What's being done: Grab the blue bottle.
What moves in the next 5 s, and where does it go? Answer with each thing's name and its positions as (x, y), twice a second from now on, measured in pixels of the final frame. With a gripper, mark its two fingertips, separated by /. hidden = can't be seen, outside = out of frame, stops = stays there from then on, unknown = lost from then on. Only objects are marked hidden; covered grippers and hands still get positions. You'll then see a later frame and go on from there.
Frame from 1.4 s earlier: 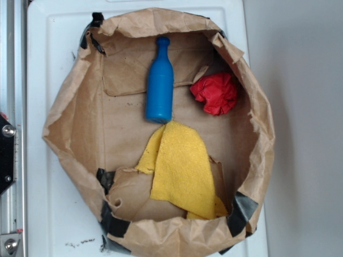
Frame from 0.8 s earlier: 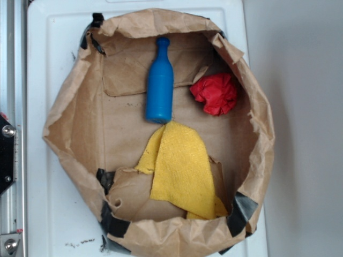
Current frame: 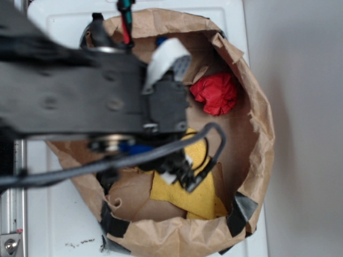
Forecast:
blue plastic bottle: (160, 84) (160, 84) (160, 84) (160, 84) (160, 84) (162, 84) (163, 84) hidden hidden hidden (158, 95)
yellow cloth: (181, 171) (181, 171) (181, 171) (181, 171) (181, 171) (181, 173) (181, 173) (181, 173) (177, 174) (172, 175) (169, 175)
red crumpled paper: (215, 93) (215, 93) (215, 93) (215, 93) (215, 93) (219, 90) (221, 90) hidden hidden hidden hidden
black robot gripper: (153, 149)/(129, 102) (173, 129)/(149, 87) (185, 118)/(162, 78) (187, 118)/(164, 78) (199, 118)/(177, 78) (196, 112)/(175, 72) (201, 104)/(179, 64) (203, 109)/(183, 72) (200, 112)/(183, 77) (197, 110)/(182, 79) (196, 110)/(181, 80)

